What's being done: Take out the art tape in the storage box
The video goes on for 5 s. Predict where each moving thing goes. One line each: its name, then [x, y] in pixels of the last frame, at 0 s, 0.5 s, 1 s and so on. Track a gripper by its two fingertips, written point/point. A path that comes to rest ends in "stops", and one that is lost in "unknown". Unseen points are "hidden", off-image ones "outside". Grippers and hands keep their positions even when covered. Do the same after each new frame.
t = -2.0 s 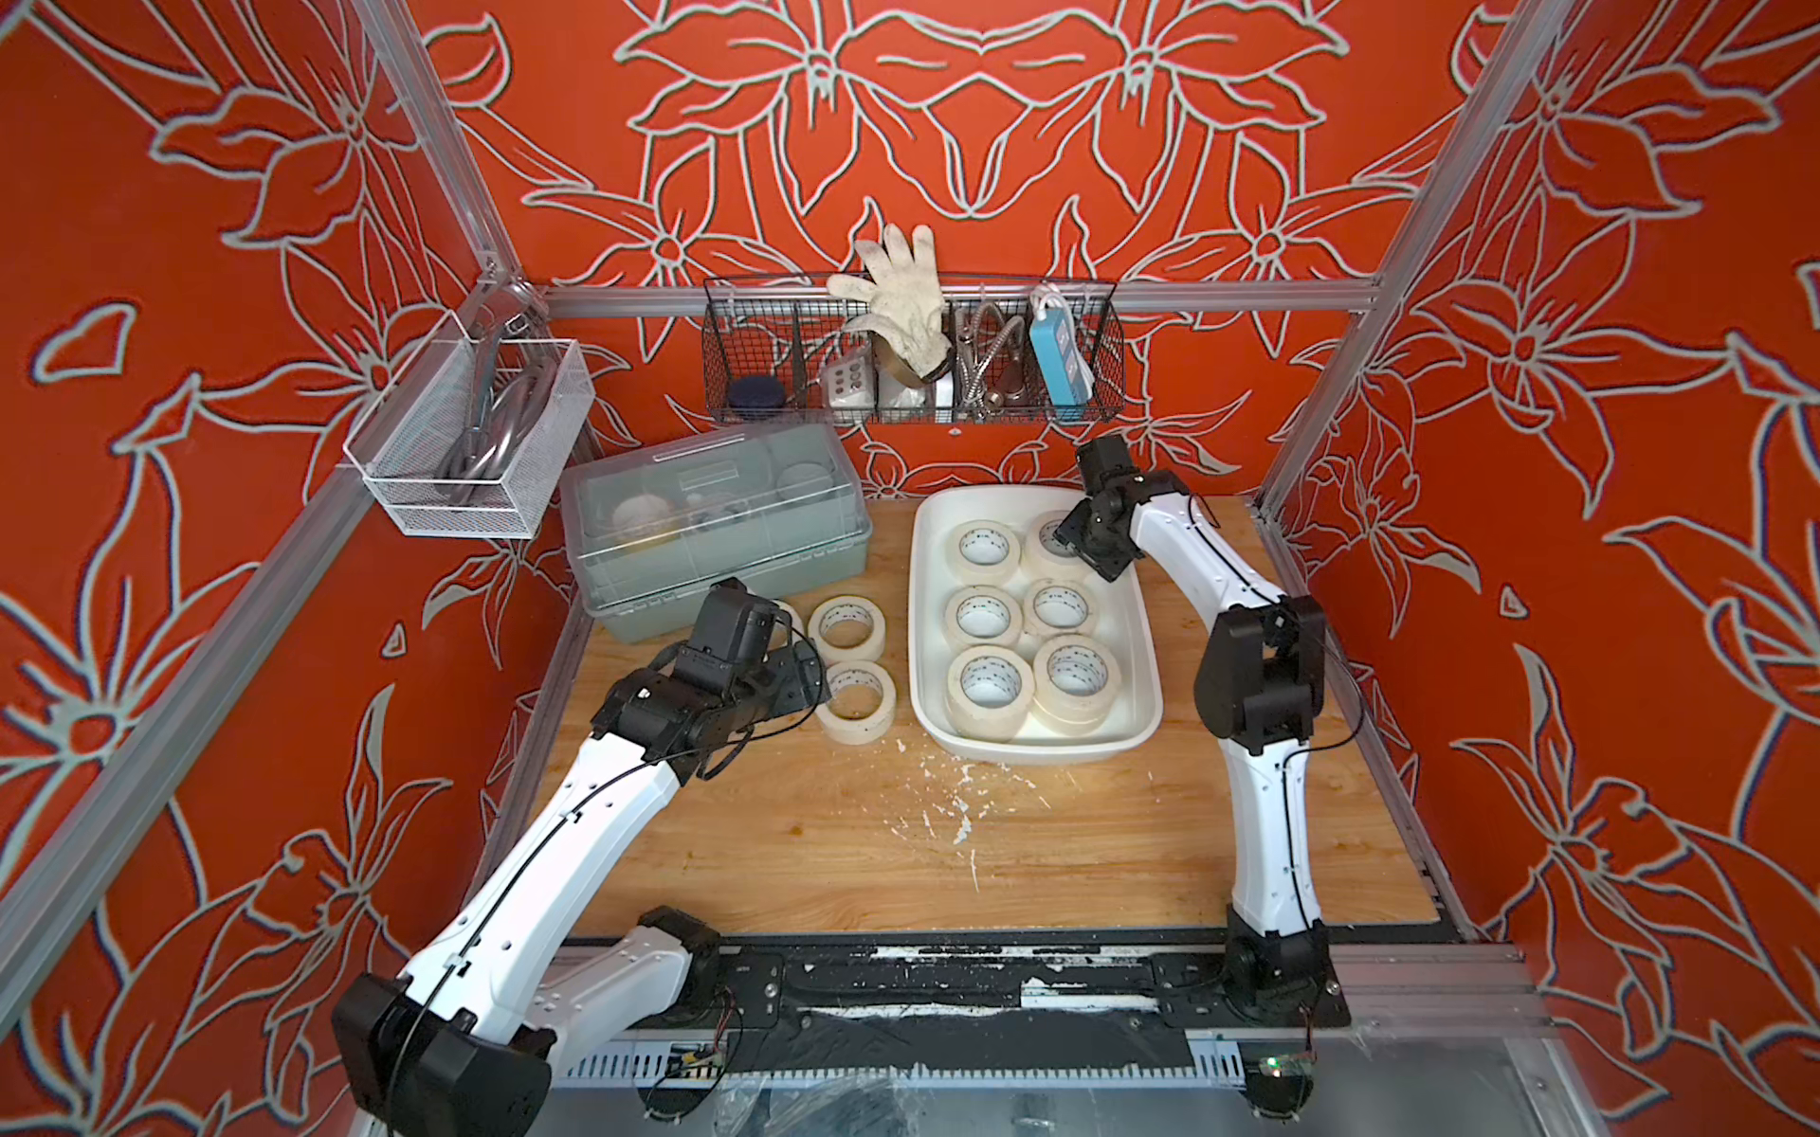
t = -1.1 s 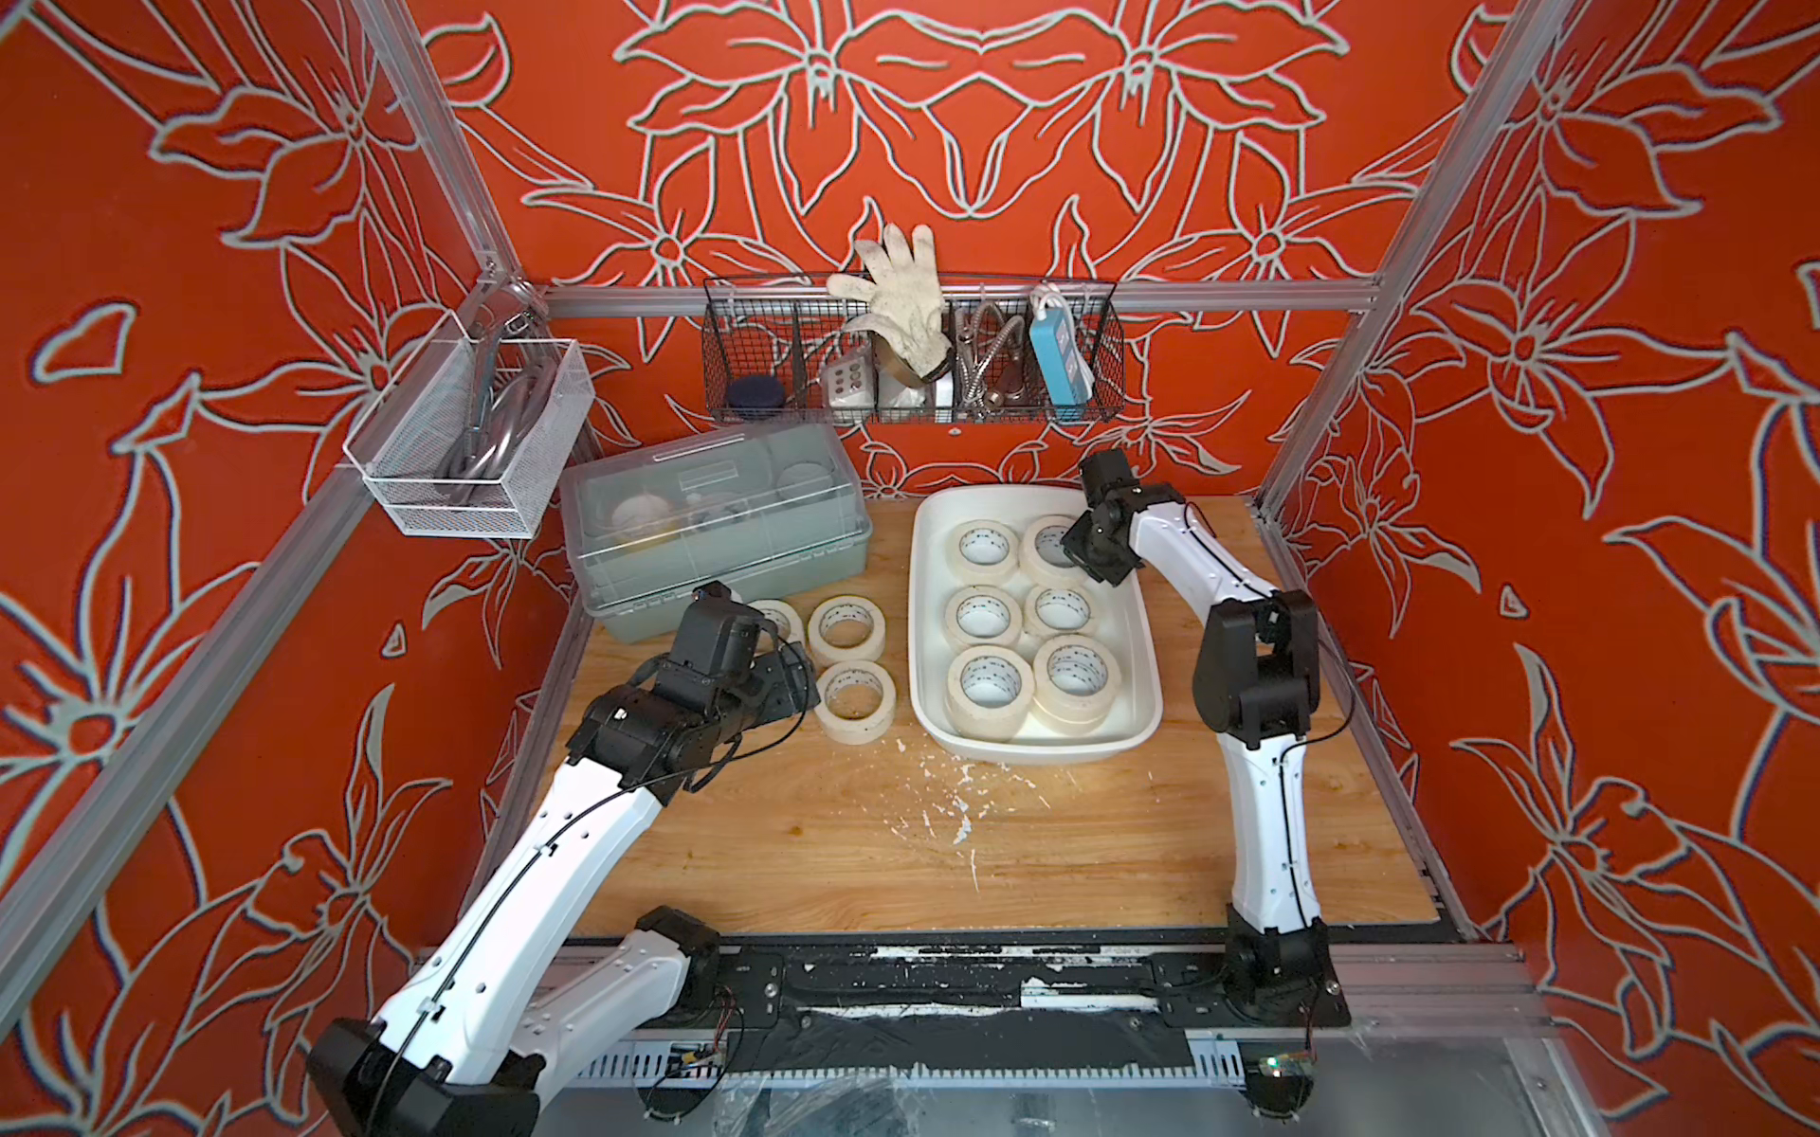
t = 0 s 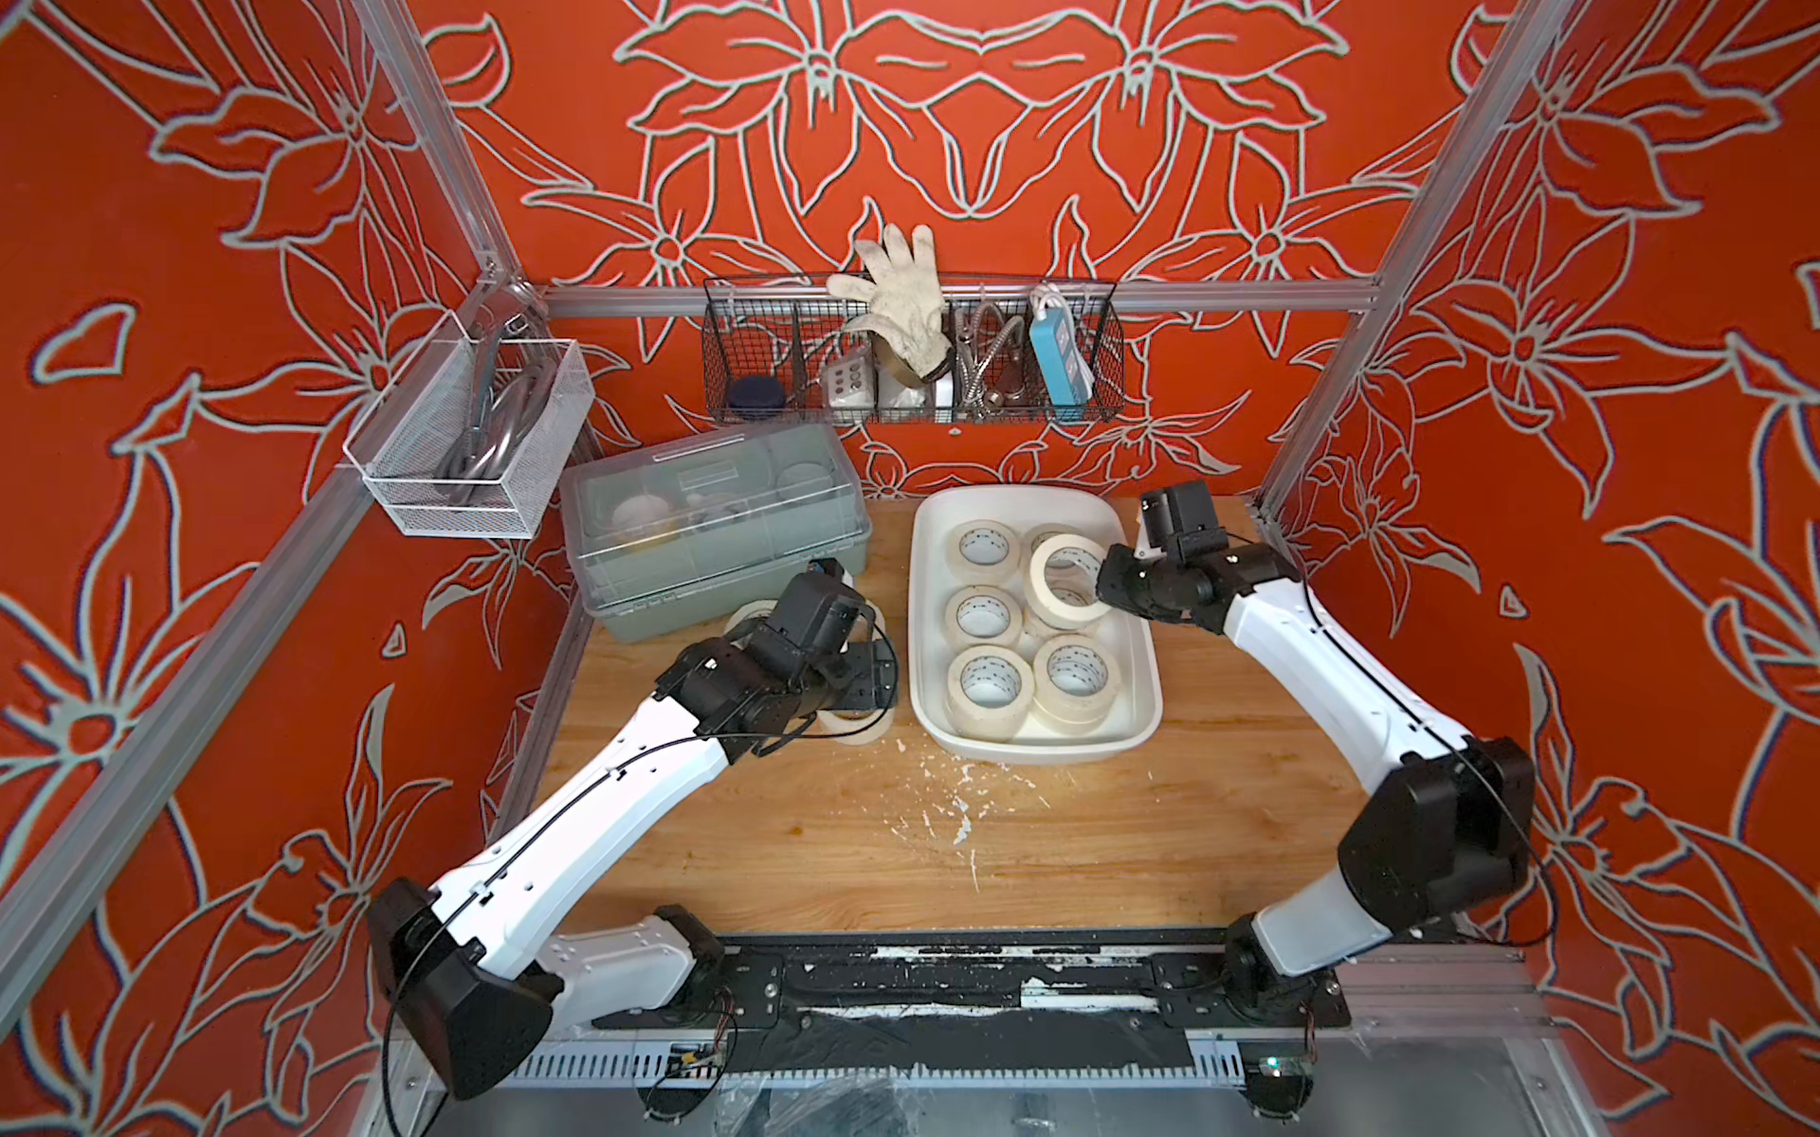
cream tape roll: [1072, 580] [1055, 657] [1050, 675] [1046, 693] [1041, 711] [947, 715] [853, 720] [759, 725] [762, 719] [762, 699] [762, 699]
cream tape roll: [1075, 677] [1075, 677] [1075, 677] [1075, 677] [1075, 677] [1075, 677] [1075, 677] [1075, 677] [1075, 677] [850, 799] [849, 793]
robot's left gripper: [831, 670]/[898, 668] [920, 670]/[984, 688] [970, 681]/[1027, 702] [1001, 681]/[1029, 692] [1004, 689]/[1016, 694] [915, 670]/[927, 671] [771, 696]/[782, 690] [726, 751]/[734, 742] [729, 744]/[737, 735] [729, 729]/[750, 706] [733, 703]/[771, 670]
robot's right gripper: [1100, 584]/[1112, 589] [1084, 655]/[1098, 657] [1073, 683]/[1086, 684] [1074, 690]/[1087, 690] [1061, 694]/[1091, 693] [1051, 688]/[1095, 684] [1046, 686]/[1088, 682] [1044, 689]/[1085, 685] [1043, 692]/[1085, 689] [1049, 691]/[1091, 688] [1065, 684]/[1110, 679]

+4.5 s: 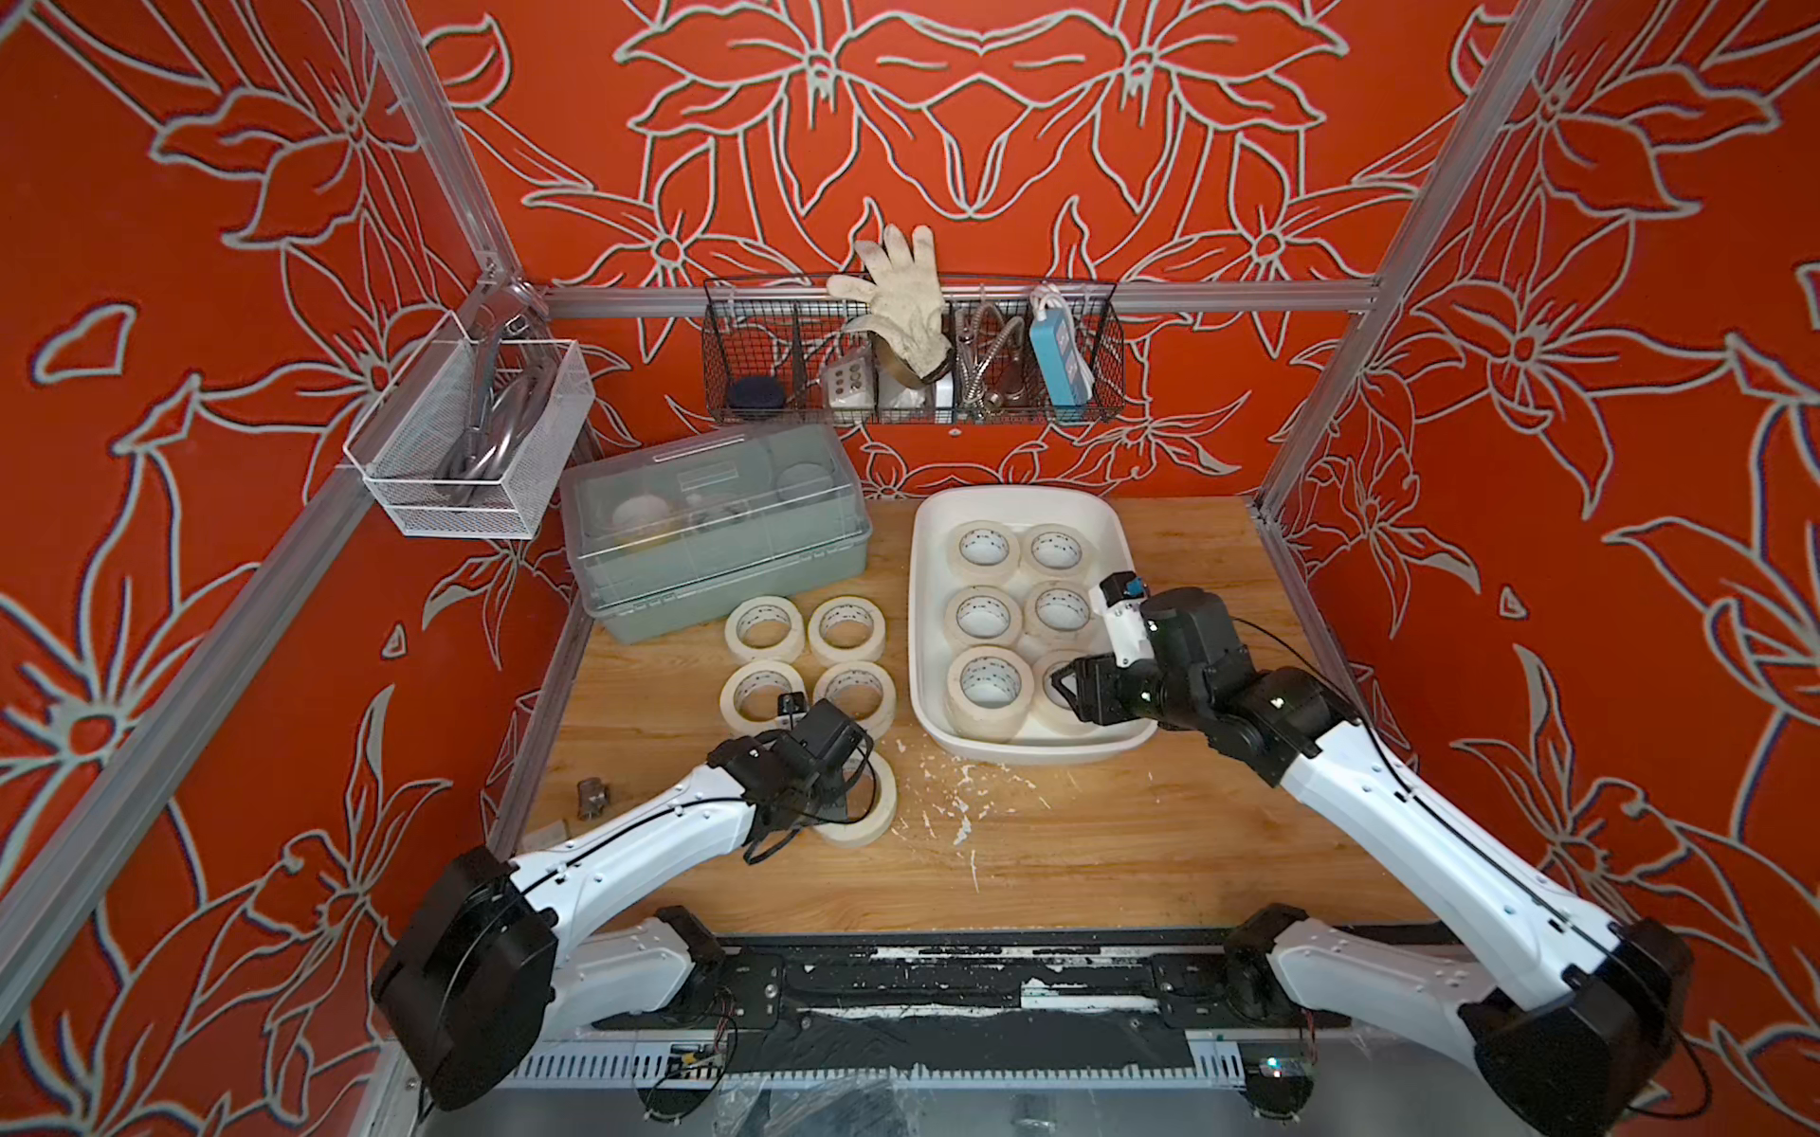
robot's left gripper: [729, 729]/[750, 706] [733, 703]/[771, 670] [775, 670]/[836, 642] [818, 675]/[891, 665] [832, 675]/[904, 669] [839, 681]/[911, 675] [843, 686]/[915, 679] [846, 678]/[918, 672] [907, 637]/[983, 651] [969, 650]/[1036, 685] [993, 665]/[1036, 694]
robot's right gripper: [1049, 691]/[1091, 688] [1065, 684]/[1110, 679] [1077, 667]/[1125, 664] [1089, 666]/[1138, 675] [1087, 674]/[1131, 686] [1085, 675]/[1117, 686] [1105, 676]/[1121, 680] [1128, 661]/[1143, 663] [1113, 658]/[1127, 657] [1079, 674]/[1092, 671] [1074, 677]/[1088, 674]

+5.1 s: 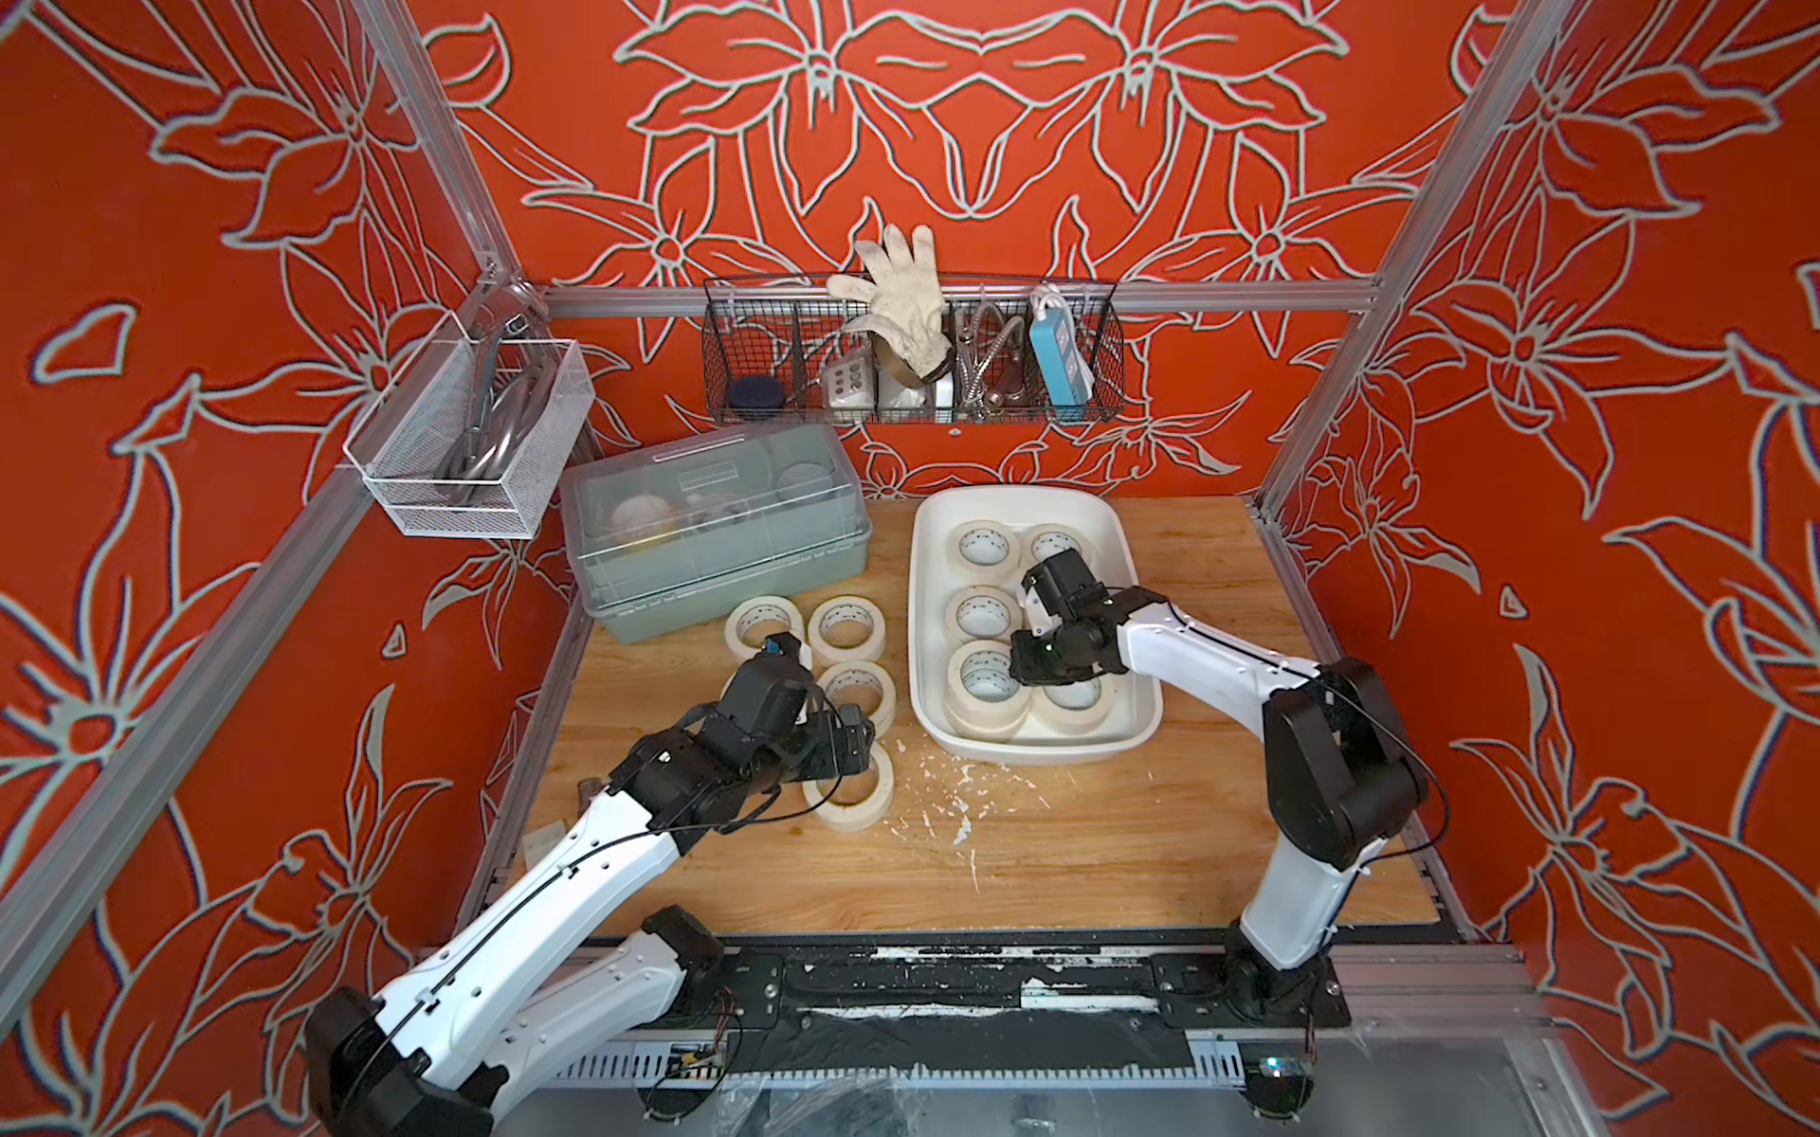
cream tape roll: [990, 682] [1005, 677] [1021, 672] [1017, 680] [1008, 692] [998, 705] [991, 712] [985, 718] [984, 724] [964, 723] [850, 737]
robot's left gripper: [996, 665]/[1028, 688] [1005, 664]/[1018, 672] [914, 674]/[928, 677] [815, 727]/[830, 725] [803, 795]/[817, 793] [808, 786]/[822, 784] [801, 776]/[828, 770] [786, 740]/[849, 730] [761, 732]/[838, 722] [766, 737]/[843, 727] [782, 742]/[855, 733]
robot's right gripper: [1074, 678]/[1087, 675] [1070, 681]/[1088, 677] [1064, 673]/[1103, 663] [1060, 677]/[1099, 670] [1053, 679]/[1091, 673] [1050, 684]/[1087, 678] [1046, 683]/[1084, 678] [1038, 679]/[1075, 677] [1008, 666]/[1048, 670] [1005, 669]/[1044, 671] [1005, 669]/[1032, 670]

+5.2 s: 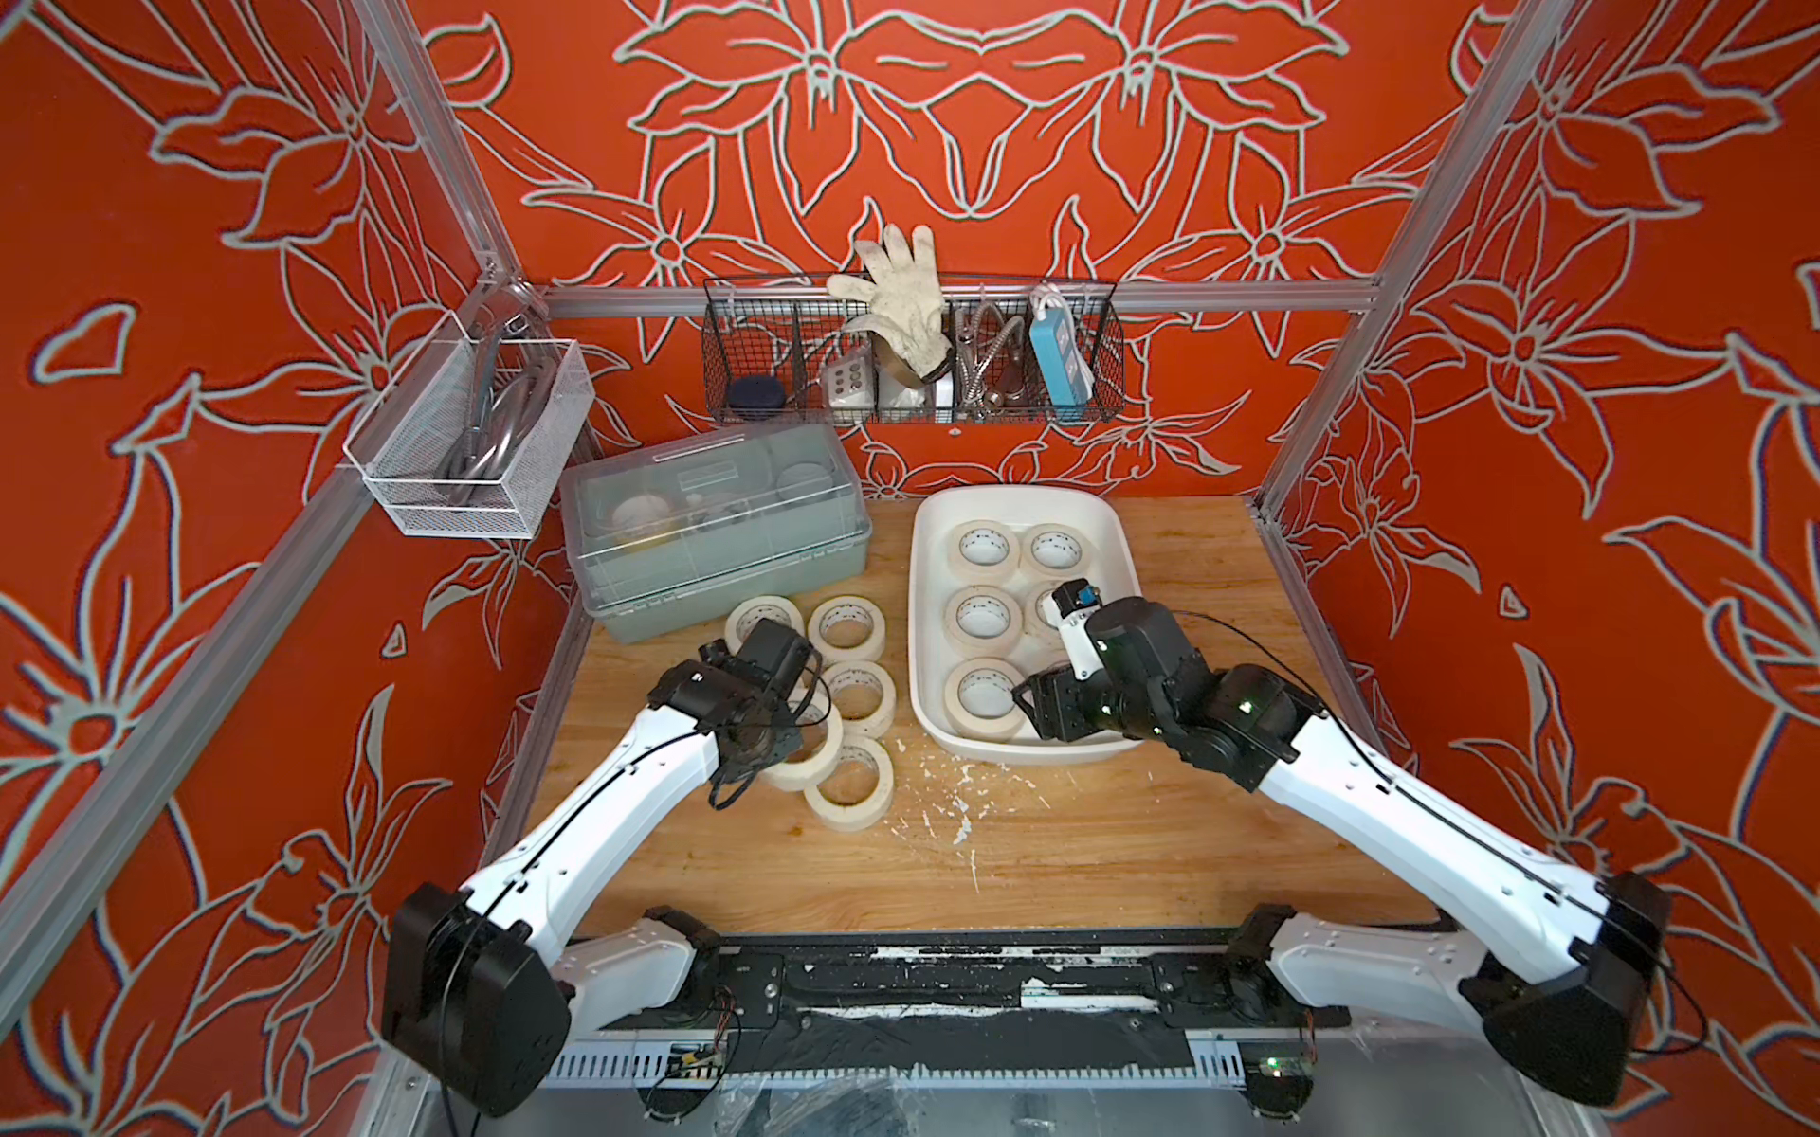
cream tape roll: [796, 745] [781, 763] [766, 781] stops
robot's left gripper: [790, 740]/[861, 731] [809, 740]/[873, 731] [833, 734]/[891, 729] [886, 706]/[948, 720] [923, 683]/[985, 706] [941, 695]/[972, 709] [944, 697]/[960, 703] [886, 705]/[902, 708] [750, 754]/[765, 747] [697, 827]/[708, 816] [714, 827]/[724, 816]
robot's right gripper: [1004, 672]/[1032, 672] [1014, 673]/[1028, 672] [1042, 655]/[1057, 654] [1047, 668]/[1063, 666] [1026, 690]/[1041, 687] [1015, 698]/[1030, 694] [1006, 699]/[1034, 692] [1006, 693]/[1053, 678] stops

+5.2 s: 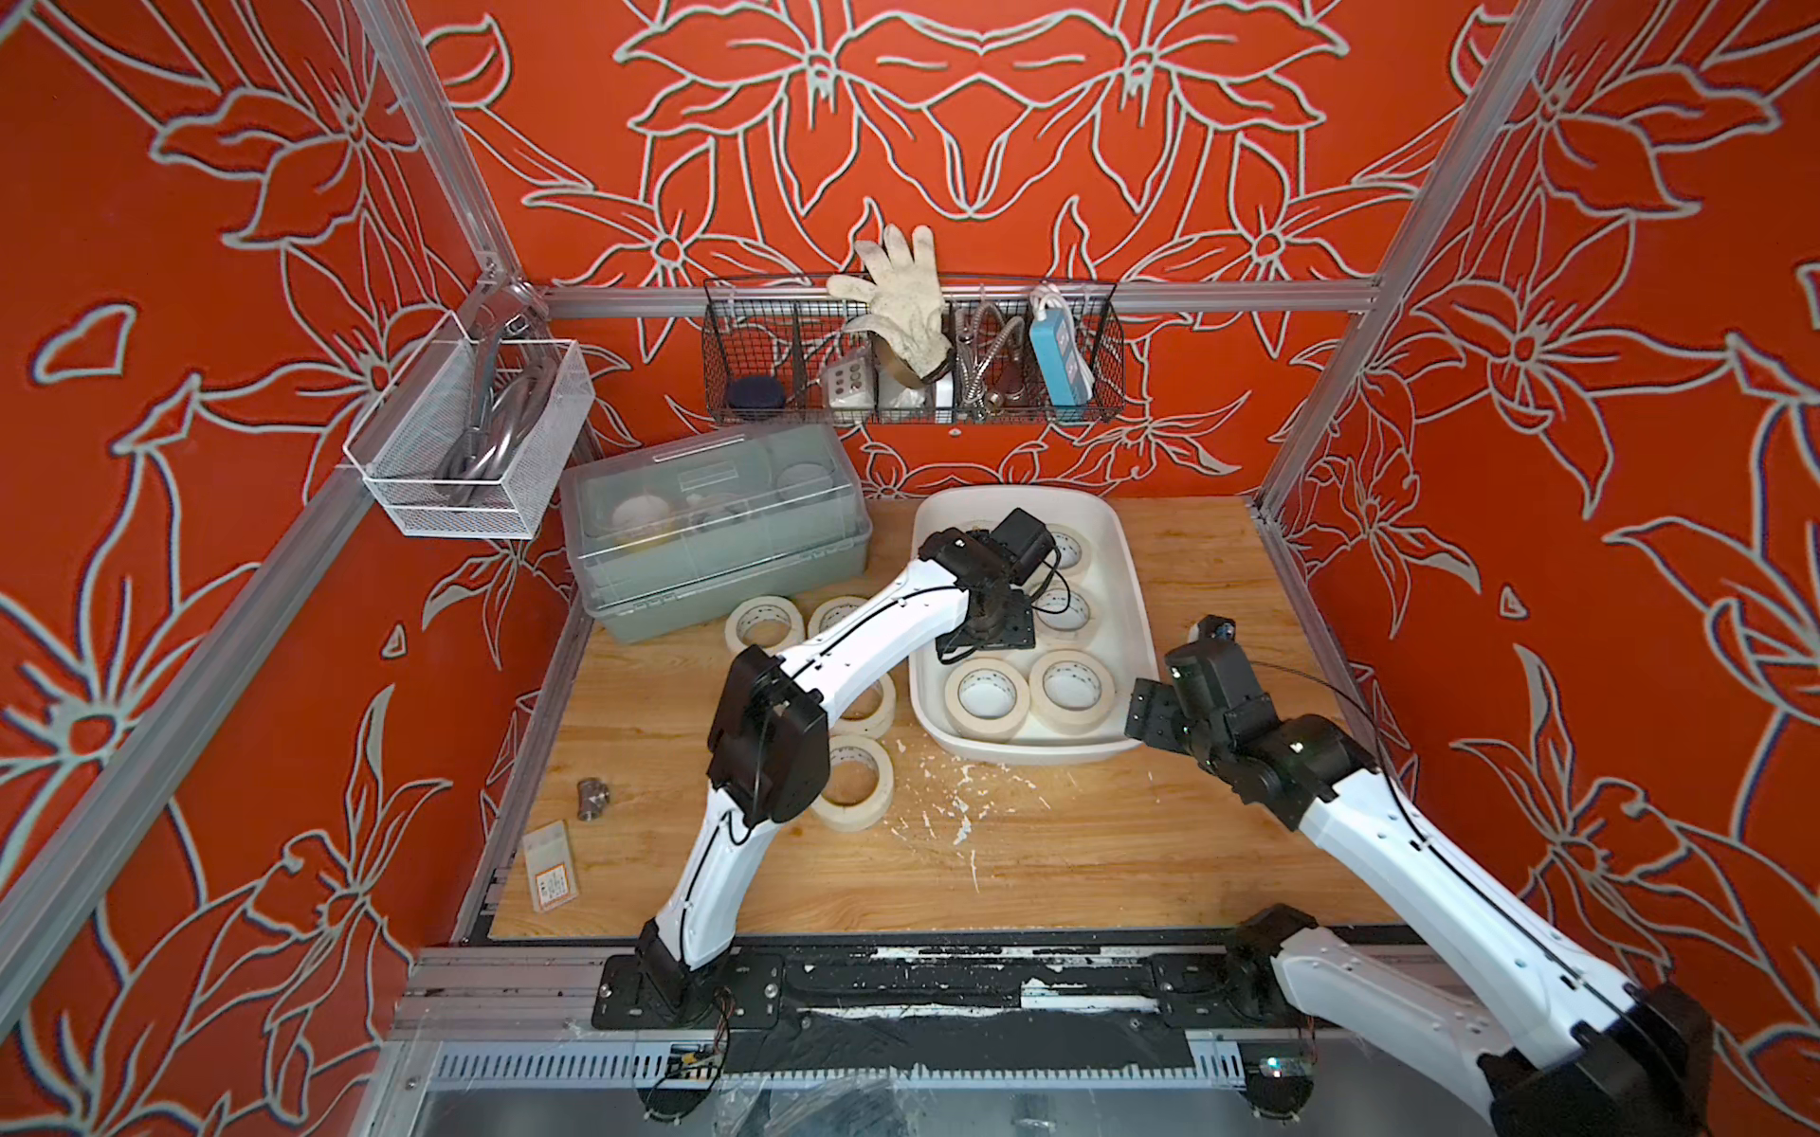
cream tape roll: hidden hidden hidden hidden [981, 617] [989, 622] [990, 623] [1001, 627] [1011, 646] [1012, 687] [1017, 726]
robot's left gripper: [718, 817]/[729, 805] [714, 824]/[744, 792] [701, 767]/[749, 722] [769, 675]/[831, 650] [920, 625]/[982, 618] [965, 641]/[1019, 638] [958, 641]/[1011, 636] [945, 631]/[994, 621] [951, 639]/[975, 633] [952, 638]/[966, 636] [967, 619]/[983, 621]
robot's right gripper: [1019, 694]/[1065, 681] [1020, 693]/[1067, 680] [1027, 688]/[1075, 676] [1059, 683]/[1114, 678] [1095, 685]/[1159, 692] [1138, 701]/[1207, 718] [1137, 719]/[1204, 738] [1128, 721]/[1193, 738] [1132, 715]/[1196, 732] [1131, 715]/[1193, 729] [1108, 705]/[1164, 708]

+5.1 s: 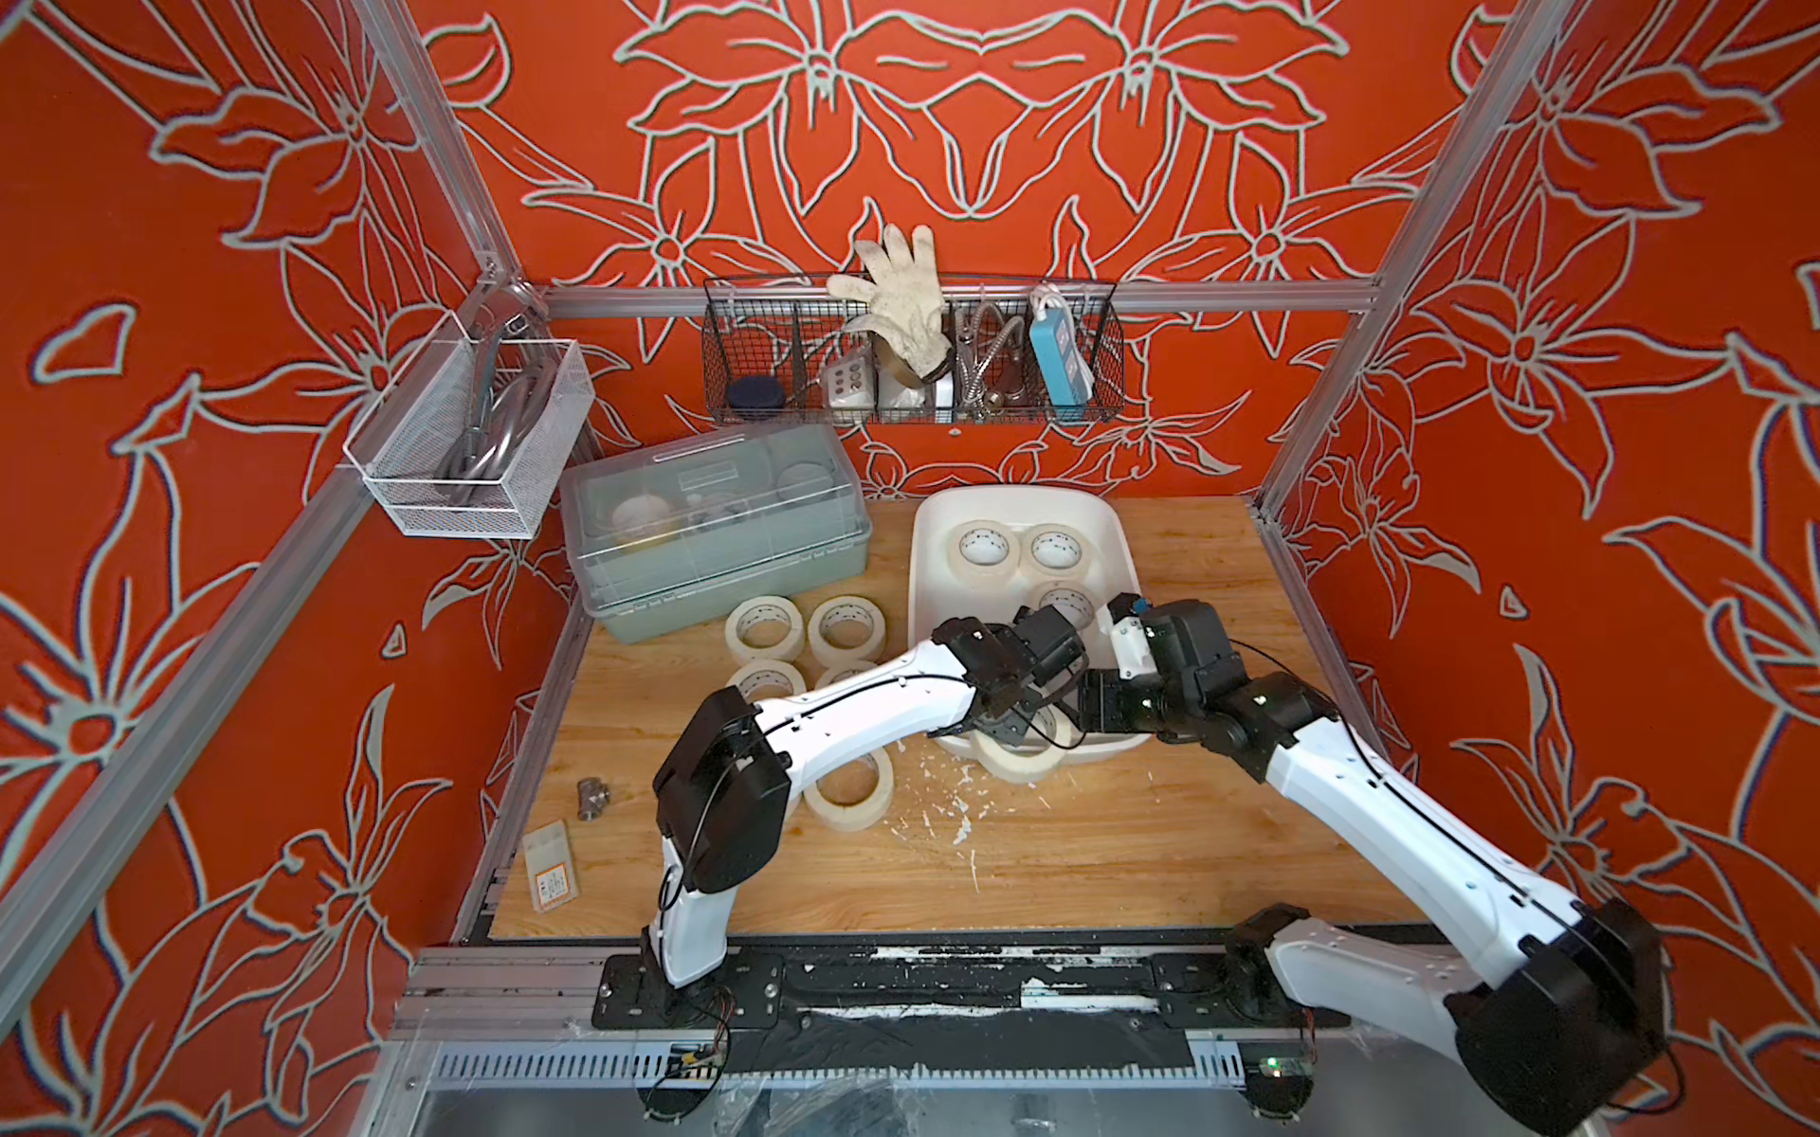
cream tape roll: [1018, 736] [1022, 734] [1028, 733] [1034, 729] [1055, 708] [1078, 652] [1115, 596] [1194, 566] [1200, 580] [1177, 594] [1163, 614]
robot's left gripper: [970, 633]/[986, 636] [976, 691]/[992, 699] [986, 705]/[1002, 713] [991, 699]/[1007, 707] [995, 697]/[1015, 705] [963, 660]/[1037, 673] [923, 666]/[1000, 676] [910, 677]/[987, 684] stops
robot's right gripper: [1099, 700]/[1153, 700] [1070, 700]/[1115, 698] [1051, 702]/[1089, 703] [1047, 706]/[1078, 707] [1053, 707]/[1071, 706] [1087, 676]/[1104, 674] [1138, 582]/[1157, 583] [1228, 573]/[1245, 580] [1227, 586]/[1242, 595] [1201, 600]/[1216, 608] [1187, 621]/[1202, 628]

